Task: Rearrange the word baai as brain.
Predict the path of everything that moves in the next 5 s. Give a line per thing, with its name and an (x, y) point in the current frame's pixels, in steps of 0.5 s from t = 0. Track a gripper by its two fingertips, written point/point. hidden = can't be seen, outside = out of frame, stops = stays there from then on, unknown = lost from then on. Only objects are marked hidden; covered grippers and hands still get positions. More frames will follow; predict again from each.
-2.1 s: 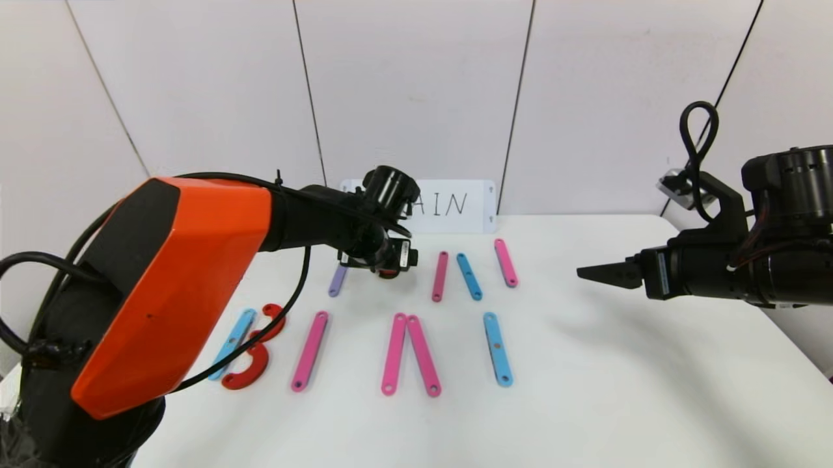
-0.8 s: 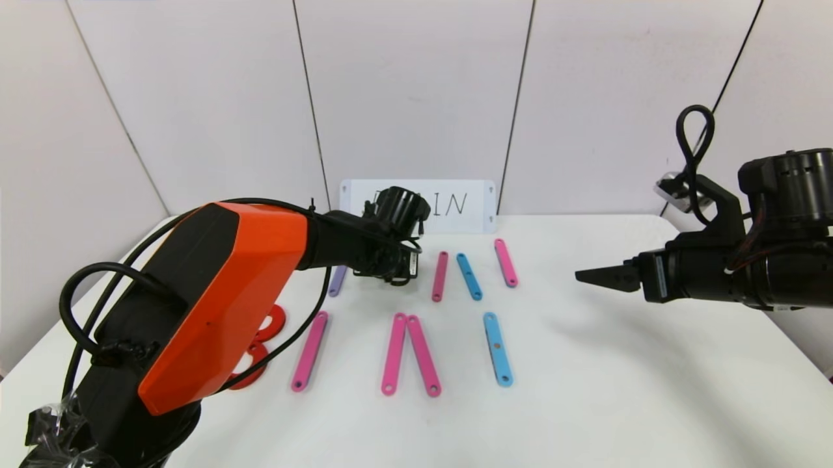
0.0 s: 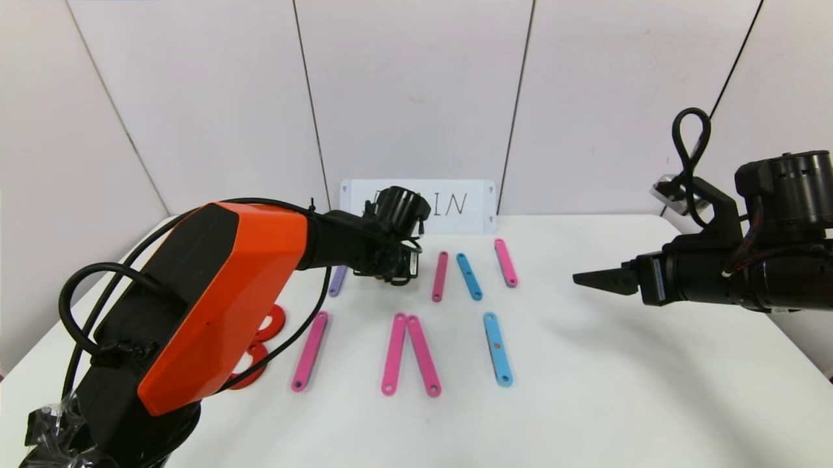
small red curved piece: (389, 266) (384, 262) (370, 263) (356, 280) (347, 301) (347, 311) (346, 322) (345, 327) stops
robot's left gripper: (387, 265)/(394, 265) (384, 257)/(391, 257) (372, 254)/(380, 255) (357, 275)/(365, 276) (349, 306)/(358, 308) (347, 322)/(355, 324) (349, 324)/(358, 325) (349, 325)/(358, 327) (348, 326)/(357, 328) (343, 324)/(363, 329) (332, 311)/(386, 322)

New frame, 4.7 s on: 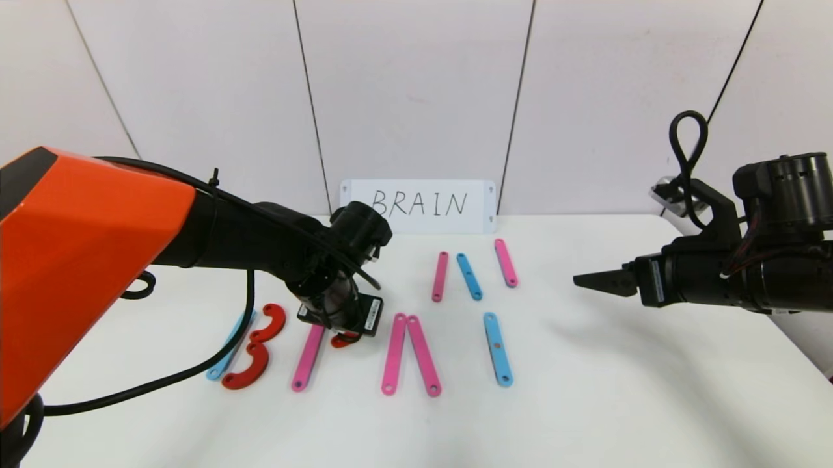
robot's left gripper: (337, 321)/(371, 329) (332, 309)/(388, 320) (313, 310)/(369, 325) (307, 314)/(363, 332) (301, 316)/(357, 336) (296, 317)/(351, 338) (298, 308)/(355, 327) (311, 275)/(364, 284) (312, 275)/(362, 280) (318, 277)/(355, 281) (333, 279)/(340, 280)

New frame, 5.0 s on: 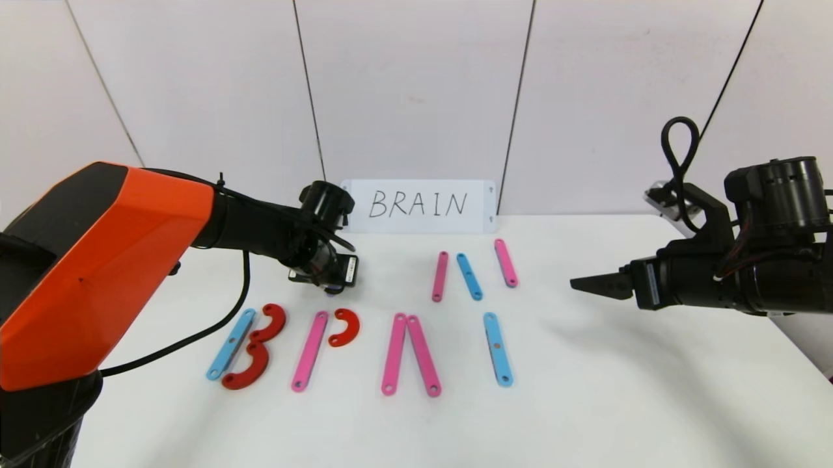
purple strip: (340, 274) (332, 266) (331, 278) (332, 309) (334, 336) (336, 349) (338, 363) (337, 371) (335, 375) (333, 379) (319, 391)
robot's left gripper: (333, 279)/(340, 280) (330, 272)/(337, 272) (328, 278)/(336, 277) (326, 314)/(336, 311) (326, 345)/(336, 342) (331, 357)/(340, 354) (332, 368)/(341, 364) (333, 374)/(342, 370) (330, 376)/(340, 372) (325, 380)/(345, 372) (305, 389)/(368, 365)

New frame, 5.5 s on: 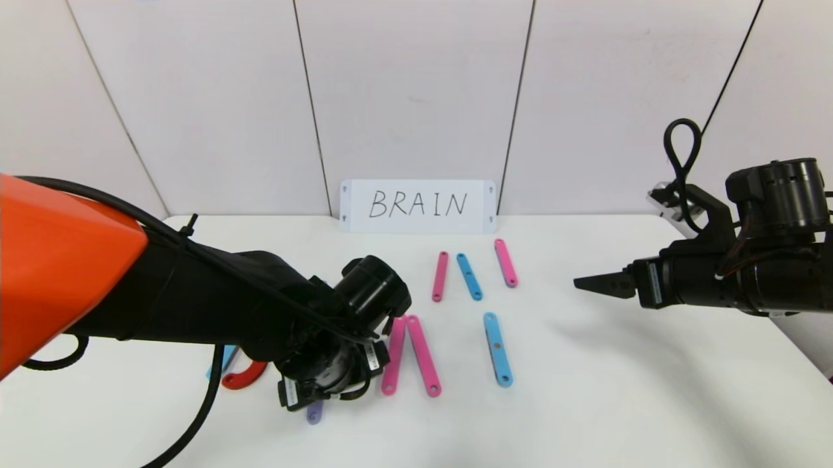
robot's left gripper: (308, 392)/(375, 365) (312, 392)/(378, 364) (318, 385)/(383, 356) (318, 382)/(383, 353) (305, 391)/(373, 363) (307, 396)/(375, 370) (314, 390)/(380, 363) (321, 381)/(384, 353) (321, 376)/(383, 347) (321, 371)/(383, 342) (301, 352)/(365, 325)

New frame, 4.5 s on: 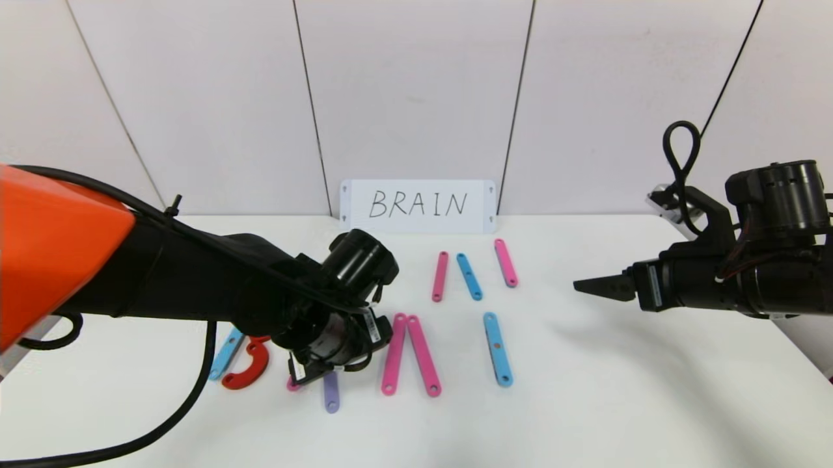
robot's left gripper: (321, 370)/(382, 341) (299, 351)/(363, 325) (285, 349)/(347, 329) (291, 360)/(352, 341) (294, 364)/(354, 345) (298, 365)/(358, 345) (284, 353)/(346, 336) (270, 311)/(331, 311) (273, 249)/(326, 263) (264, 233)/(316, 245) (255, 224)/(308, 236)
robot's right gripper: (580, 285)/(627, 276) (580, 285)/(626, 276) (579, 286)/(626, 277) (578, 287)/(625, 278) (578, 288)/(624, 278) (577, 288)/(624, 279) (577, 288)/(624, 279) (577, 286)/(624, 277) (573, 272)/(619, 263) (551, 249)/(600, 243) (498, 237)/(550, 229)

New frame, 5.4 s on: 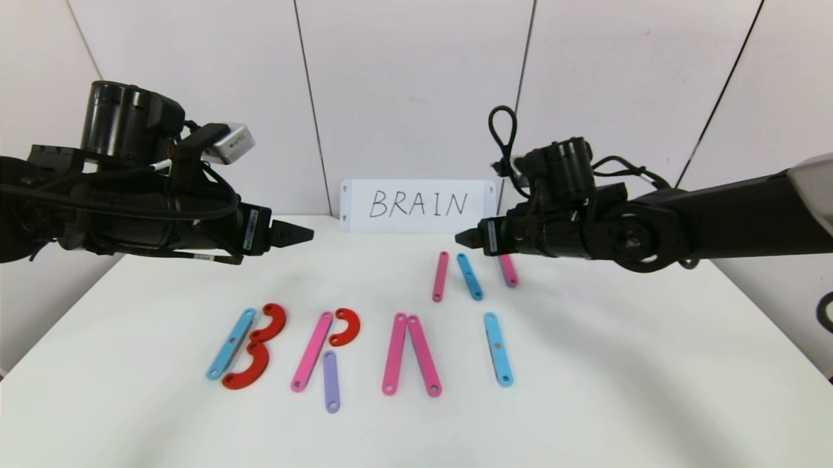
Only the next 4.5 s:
short dark pink strip: (440, 277) (440, 277) (440, 277) (440, 277) (440, 277) (442, 276) (461, 270) (479, 264) (526, 293) (547, 320)
robot's right gripper: (464, 237)/(514, 231) (437, 255)/(485, 249) (415, 270)/(463, 261) (412, 274)/(460, 266) (411, 281)/(457, 272) (424, 280)/(444, 276) (433, 276)/(439, 275) (465, 261)/(472, 260) (528, 288)/(536, 288) (547, 318)/(556, 318)

